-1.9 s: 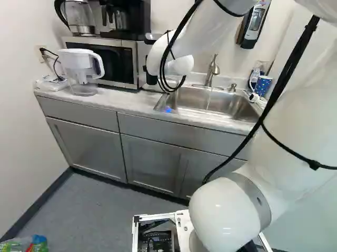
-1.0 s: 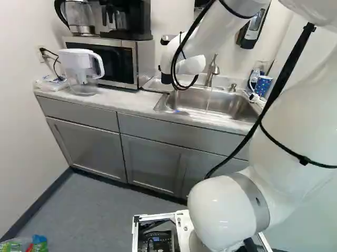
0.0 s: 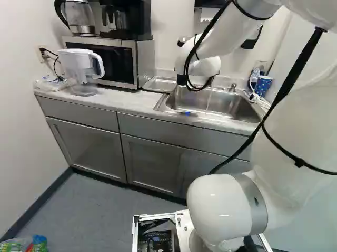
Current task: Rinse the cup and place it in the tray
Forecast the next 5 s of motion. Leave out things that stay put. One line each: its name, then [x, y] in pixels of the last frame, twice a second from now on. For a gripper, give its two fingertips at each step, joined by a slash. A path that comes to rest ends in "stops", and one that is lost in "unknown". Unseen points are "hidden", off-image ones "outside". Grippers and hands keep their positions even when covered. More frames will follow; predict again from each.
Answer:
black cup: [183, 71] [190, 78] [197, 85] [200, 89] [200, 92] [203, 94] [208, 94] [211, 94] stops
robot gripper: [176, 69]/[190, 70] [183, 75]/[197, 77] [190, 82]/[204, 84] [193, 86]/[207, 88] [194, 89]/[207, 91] [197, 91]/[210, 93] [201, 91]/[215, 93] [204, 91]/[218, 93] stops

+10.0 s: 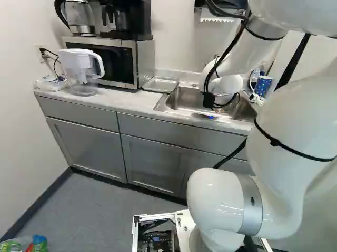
black cup: [211, 94] [211, 94] [211, 94] [211, 94] [211, 94] [209, 94] [203, 94] [198, 90] [194, 86] [193, 81] [194, 77]
robot gripper: [204, 91]/[218, 93] [204, 91]/[218, 93] [204, 91]/[218, 93] [204, 91]/[218, 93] [204, 91]/[218, 93] [202, 92]/[216, 94] [196, 91]/[210, 93] [191, 88]/[205, 90] [187, 83]/[201, 85] [186, 78]/[200, 80] [186, 74]/[201, 76]

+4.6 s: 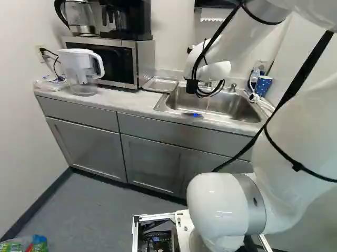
black cup: [193, 80] [194, 76] [194, 72] [194, 68] [194, 68] [194, 68] [195, 68] [196, 67] stops
robot gripper: [186, 77]/[200, 79] [186, 73]/[201, 75] [187, 69]/[201, 71] [187, 65]/[202, 67] [188, 64]/[202, 68] [189, 63]/[201, 70] [191, 61]/[200, 71] [194, 60]/[199, 73] [196, 61]/[197, 74] [198, 61]/[196, 75] [199, 62]/[195, 75]

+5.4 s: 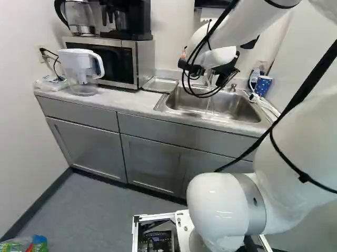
robot gripper: [200, 62]/[194, 76] [200, 62]/[194, 76] [200, 62]/[195, 76] [199, 62]/[195, 75] [197, 61]/[197, 74] [194, 60]/[199, 73] [192, 61]/[200, 72] [190, 62]/[201, 71] [189, 64]/[201, 69] stops

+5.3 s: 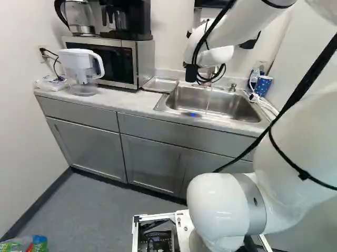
black cup: [193, 68] [185, 66] [177, 64] [169, 62] [168, 67] [167, 71] [166, 76] stops
robot gripper: [185, 65]/[200, 67] [178, 63]/[191, 65] [170, 61]/[183, 63] [162, 60]/[175, 61] [162, 64]/[174, 66] [161, 68]/[174, 70] [160, 72]/[173, 74] [158, 72]/[176, 74] [157, 69]/[178, 71] [158, 64]/[179, 66] [159, 59]/[180, 61]

